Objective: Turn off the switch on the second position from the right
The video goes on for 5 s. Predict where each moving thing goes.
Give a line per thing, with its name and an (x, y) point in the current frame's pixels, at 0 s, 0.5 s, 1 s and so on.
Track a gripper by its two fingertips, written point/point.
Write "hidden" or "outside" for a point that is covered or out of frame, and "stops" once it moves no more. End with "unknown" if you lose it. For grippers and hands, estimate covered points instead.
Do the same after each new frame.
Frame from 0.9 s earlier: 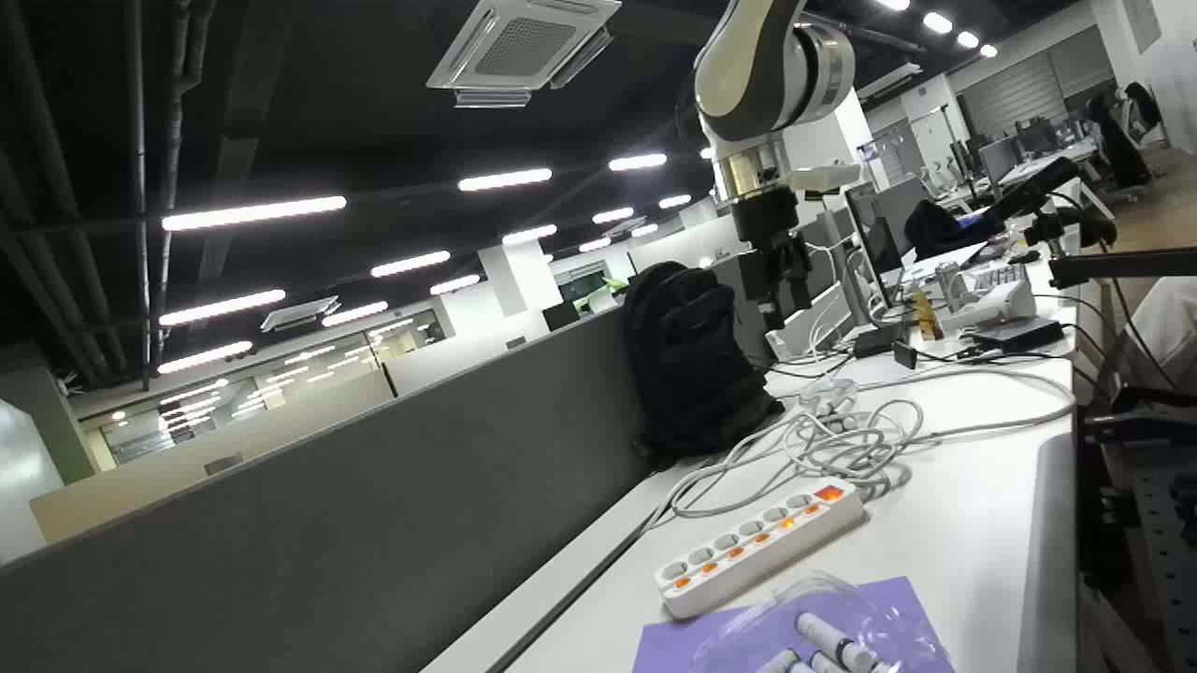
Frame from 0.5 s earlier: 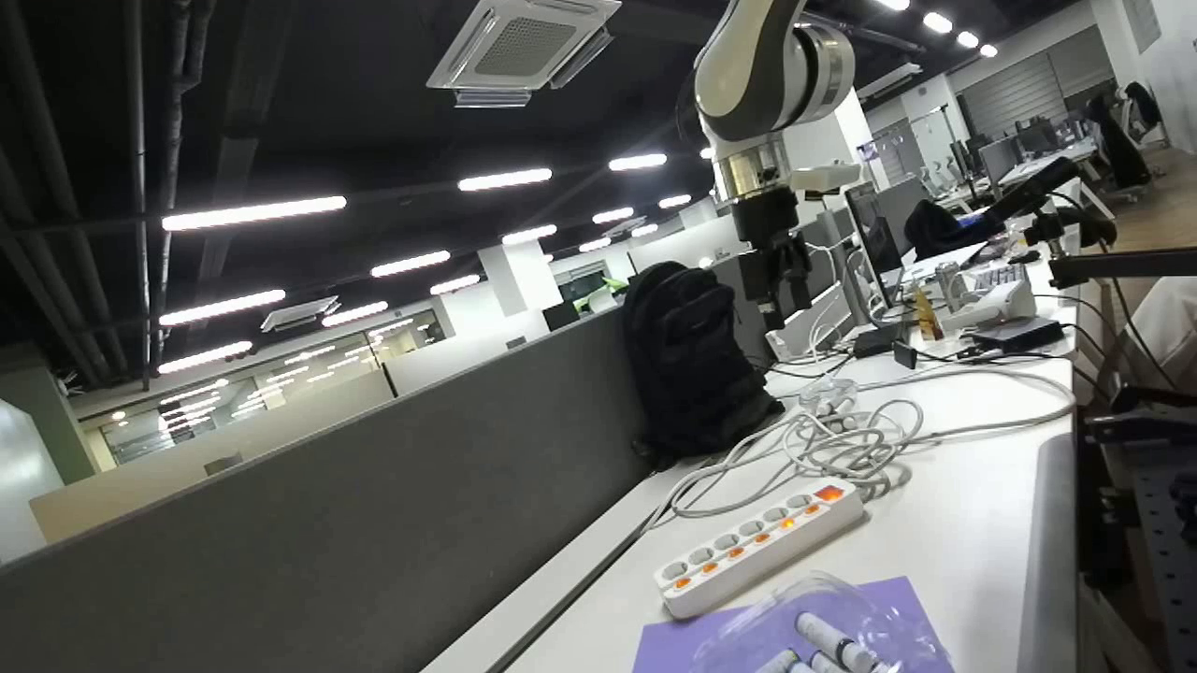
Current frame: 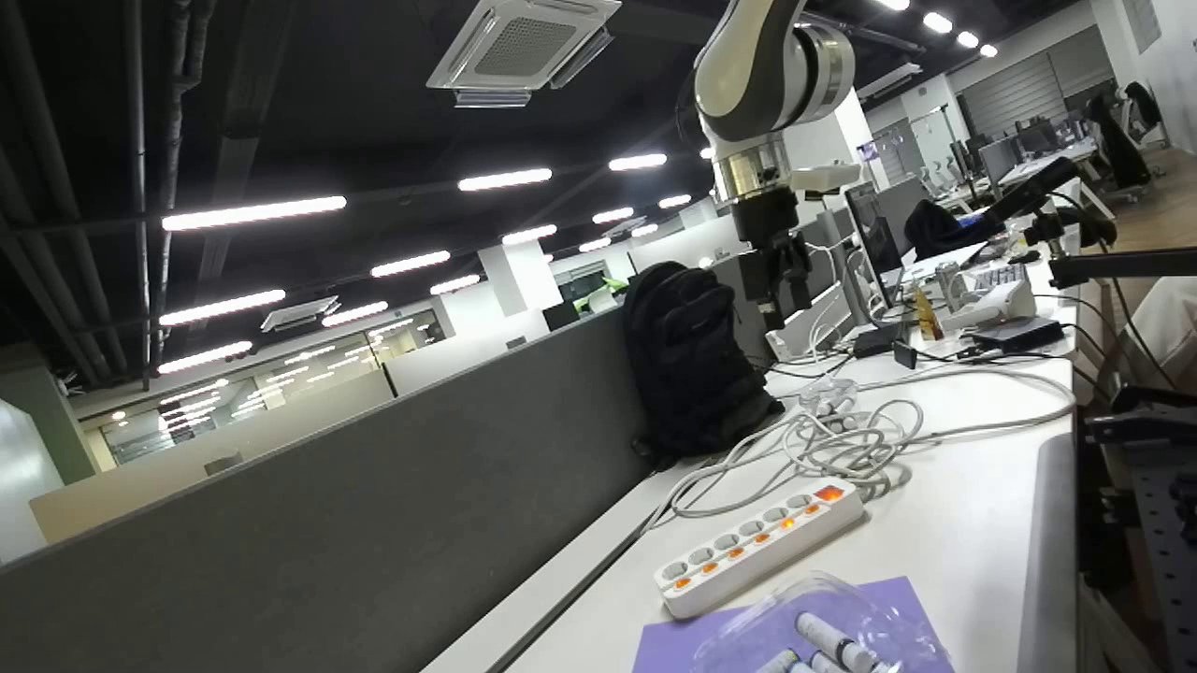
black robot gripper: (778, 327)/(804, 308) (757, 383)/(780, 362) (735, 439)/(756, 415) (735, 483)/(745, 470) (756, 490)/(761, 486) (763, 490)/(768, 487) (763, 494)/(769, 492) (779, 509)/(784, 507) (785, 514)/(791, 512) (788, 522)/(794, 519) (790, 528)/(796, 524)

